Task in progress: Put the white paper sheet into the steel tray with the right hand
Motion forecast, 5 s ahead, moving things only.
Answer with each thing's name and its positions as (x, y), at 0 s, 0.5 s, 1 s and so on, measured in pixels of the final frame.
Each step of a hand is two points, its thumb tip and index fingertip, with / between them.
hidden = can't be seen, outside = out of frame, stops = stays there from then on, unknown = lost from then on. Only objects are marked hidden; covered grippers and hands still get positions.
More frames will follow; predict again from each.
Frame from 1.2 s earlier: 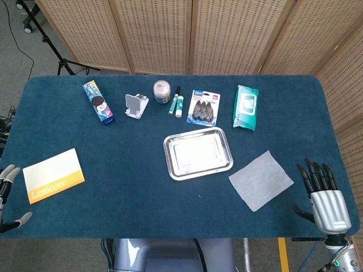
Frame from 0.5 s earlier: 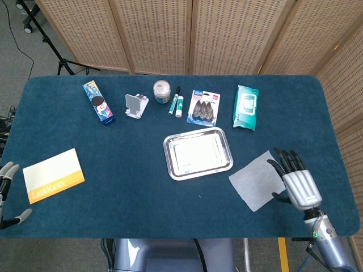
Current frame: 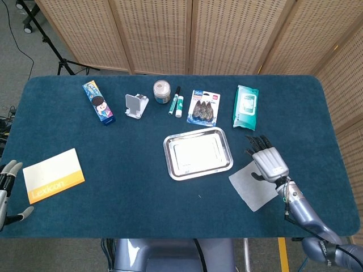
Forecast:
white paper sheet: (261, 181) (261, 181) (261, 181) (261, 180) (253, 179) (228, 173) (203, 165) (196, 157) (196, 155) stops
right robot hand: (252, 173)/(246, 151) (250, 166)/(244, 149) (251, 166)/(246, 151) (253, 165)/(250, 153) (251, 161)/(248, 151) (229, 154)/(226, 144) (206, 148)/(202, 136) (198, 144)/(194, 133) (196, 143)/(190, 133) (198, 142)/(192, 132) (200, 141)/(195, 131)

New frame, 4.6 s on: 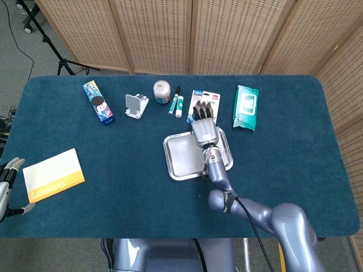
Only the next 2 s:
left robot hand: (35, 203)/(24, 160) (35, 204)/(24, 160) (35, 205)/(25, 161) (37, 207)/(28, 163) (39, 210)/(30, 165)
right robot hand: (198, 142)/(192, 132) (201, 141)/(196, 131) (196, 143)/(191, 131) (186, 159)/(178, 148) (228, 167)/(218, 155)

